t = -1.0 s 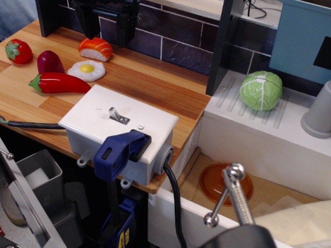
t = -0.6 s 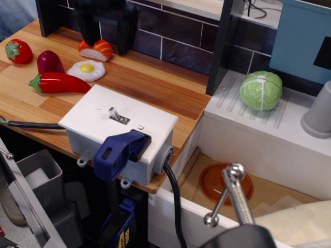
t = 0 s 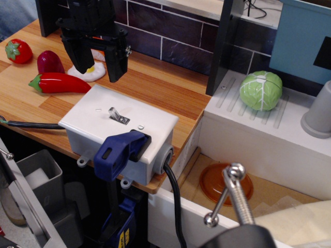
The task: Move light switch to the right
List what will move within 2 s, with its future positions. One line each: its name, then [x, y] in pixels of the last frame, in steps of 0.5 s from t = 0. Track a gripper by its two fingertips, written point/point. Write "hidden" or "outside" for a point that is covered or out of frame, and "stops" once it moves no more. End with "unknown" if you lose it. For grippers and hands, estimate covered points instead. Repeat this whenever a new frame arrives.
light switch toggle: [114, 113] [114, 113] [114, 113] [115, 114] [121, 116]
black gripper: [84, 72]/[115, 81] [86, 90]/[119, 99] [103, 107]/[138, 116] [112, 111]/[149, 119] [114, 121]/[152, 131]

